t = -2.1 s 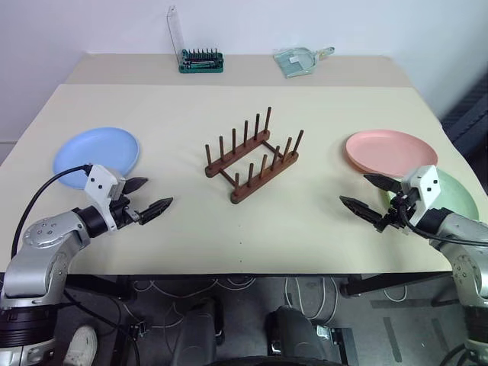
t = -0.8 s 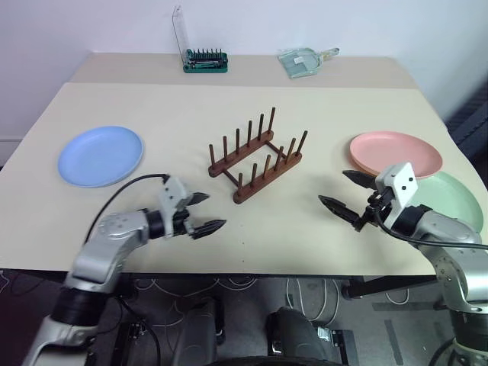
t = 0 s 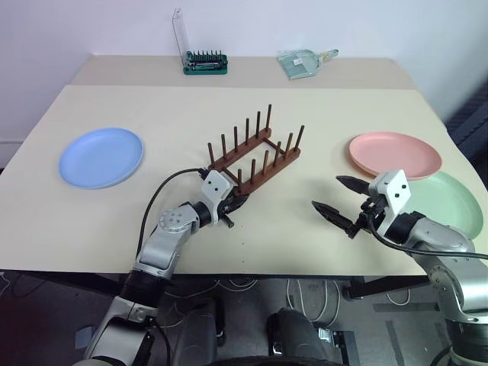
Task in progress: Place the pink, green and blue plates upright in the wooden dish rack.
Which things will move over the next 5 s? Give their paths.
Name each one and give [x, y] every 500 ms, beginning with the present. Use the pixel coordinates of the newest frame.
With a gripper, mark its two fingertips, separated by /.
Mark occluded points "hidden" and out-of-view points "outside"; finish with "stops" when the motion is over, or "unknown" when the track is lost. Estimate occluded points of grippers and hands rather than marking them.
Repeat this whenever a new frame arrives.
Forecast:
wooden dish rack: [256, 156] [273, 174] [292, 178] [291, 178] [289, 177] [284, 169] [284, 165] stops
pink plate: [393, 154] [393, 154] [393, 154] [393, 154] [393, 154] [393, 154] [393, 154] [393, 154] [393, 153] [396, 146] [404, 124]
left gripper: [238, 188]/[249, 194] [241, 200]/[249, 210] [247, 197]/[254, 212] [236, 199]/[241, 217] [249, 220]/[251, 222] [246, 199]/[247, 201] [243, 193]/[245, 195] [249, 200]/[251, 202] [259, 208]/[260, 211] [260, 204]/[261, 207] [261, 202]/[262, 205]
right gripper: [335, 177]/[311, 201] [339, 195]/[317, 220] [340, 198]/[318, 222] [344, 208]/[328, 223] [329, 214]/[327, 217] [318, 198]/[316, 201] [316, 194]/[314, 197] [343, 178]/[333, 191] [379, 158]/[361, 180] [377, 158]/[373, 164] [384, 136]/[380, 141]

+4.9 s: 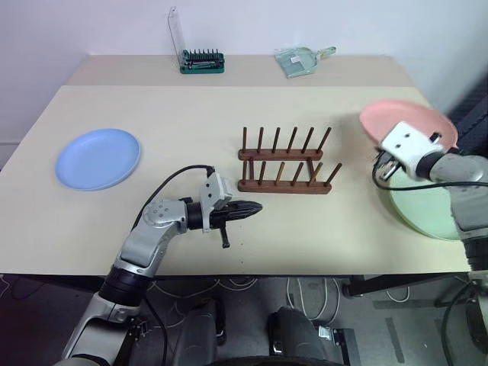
pink plate: [409, 127] [383, 112] [357, 98] [352, 104] [345, 126] [338, 138] stops
green plate: [436, 204] [436, 204] [436, 204] [436, 204] [436, 204] [436, 204] [437, 204] [439, 204] [458, 160] [434, 62] [350, 27]
left gripper: [262, 204]/[262, 207] [260, 193]/[261, 196] [259, 181]/[260, 184] [258, 180]/[260, 183] [258, 181]/[260, 184] [258, 181]/[260, 184] [265, 190]/[266, 194] [272, 204]/[273, 207] [272, 207]/[273, 210] [271, 200]/[272, 203] [265, 190]/[266, 193]
right gripper: [386, 142]/[382, 147] [377, 113]/[372, 116] [369, 84]/[363, 85] [366, 86]/[359, 87] [358, 105]/[352, 106] [357, 104]/[351, 105] [411, 130]/[390, 134] [411, 201]/[389, 213] [427, 172]/[422, 179] [424, 74]/[410, 79] [365, 22]/[343, 24]

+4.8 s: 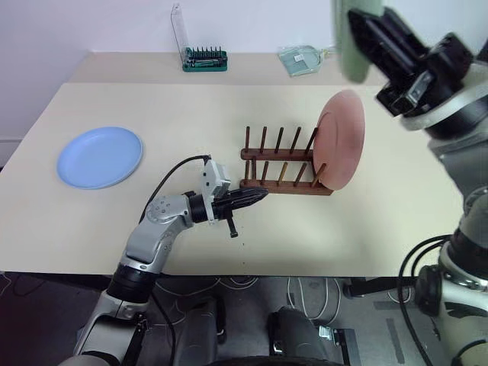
pink plate: [338, 140] [340, 140] [342, 140] [345, 140] [350, 141] [354, 143] stops
green plate: [357, 11] [339, 50] [321, 88] [307, 121] [300, 135] stops
blue plate: [98, 158] [98, 158] [98, 158] [98, 158] [98, 158] [98, 158] [98, 157] [98, 156] [97, 154] [137, 128] [195, 78]
left gripper: [268, 190]/[268, 193] [262, 191]/[263, 194] [257, 192]/[258, 195] [252, 192]/[253, 195] [252, 193]/[253, 196] [250, 186]/[251, 189] [194, 161]/[204, 172] [98, 165]/[108, 179] [66, 167]/[71, 175] [101, 134]/[103, 139] [148, 70]/[150, 76]
right gripper: [374, 8]/[348, 10] [353, 44]/[334, 45] [332, 80]/[320, 81] [315, 111]/[308, 111] [309, 113]/[302, 113] [333, 87]/[309, 98] [326, 76]/[295, 107] [280, 96]/[257, 139] [264, 110]/[245, 155] [267, 109]/[247, 154] [258, 90]/[243, 138]

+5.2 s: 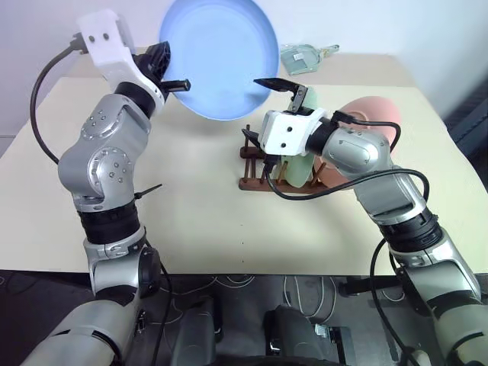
green plate: [299, 138] [299, 138] [299, 138] [299, 138] [299, 138] [299, 138] [300, 137] [303, 137] [310, 139] [318, 145] [315, 144]
blue plate: [219, 56] [246, 54] [243, 63] [246, 40] [253, 38] [256, 75] [260, 101] [261, 121] [256, 134] stops
left gripper: [167, 42]/[169, 49] [191, 35]/[194, 41] [188, 2]/[174, 59] [114, 48]/[115, 92] [183, 143]/[208, 162] [202, 161]/[223, 186] [203, 162]/[223, 187] [203, 163]/[224, 188] [204, 164]/[224, 188] [206, 165]/[226, 190] [215, 166]/[233, 191]
right gripper: [253, 80]/[242, 130] [242, 108]/[244, 123] [240, 114]/[242, 120] [241, 83]/[238, 89] [255, 50]/[241, 52] [255, 75]/[247, 75] [260, 91]/[252, 91] [261, 104]/[254, 104] [252, 105]/[245, 106] [316, 52]/[285, 59] [365, 133]/[363, 136]

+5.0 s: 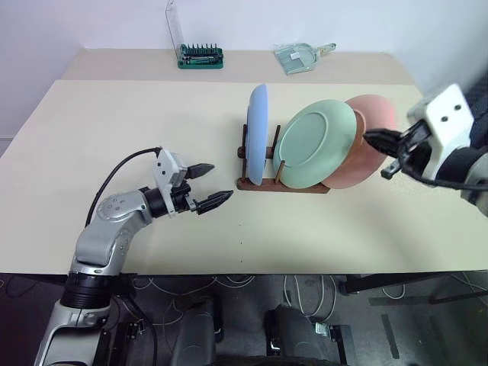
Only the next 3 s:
pink plate: [355, 142] [355, 142] [355, 142] [354, 141] [352, 141] [337, 138] [337, 138]
green plate: [315, 144] [313, 142] [300, 136] stops
left gripper: [215, 166]/[233, 191] [217, 166]/[235, 191] [215, 169]/[234, 193] [223, 173]/[241, 200] [234, 178]/[250, 210] [239, 175]/[255, 206] [191, 162]/[213, 184]
right gripper: [365, 133]/[363, 136] [345, 146]/[342, 150] [323, 136]/[320, 140] [353, 131]/[351, 135] [387, 128]/[385, 132] [368, 124]/[365, 129] [410, 150]/[407, 154]

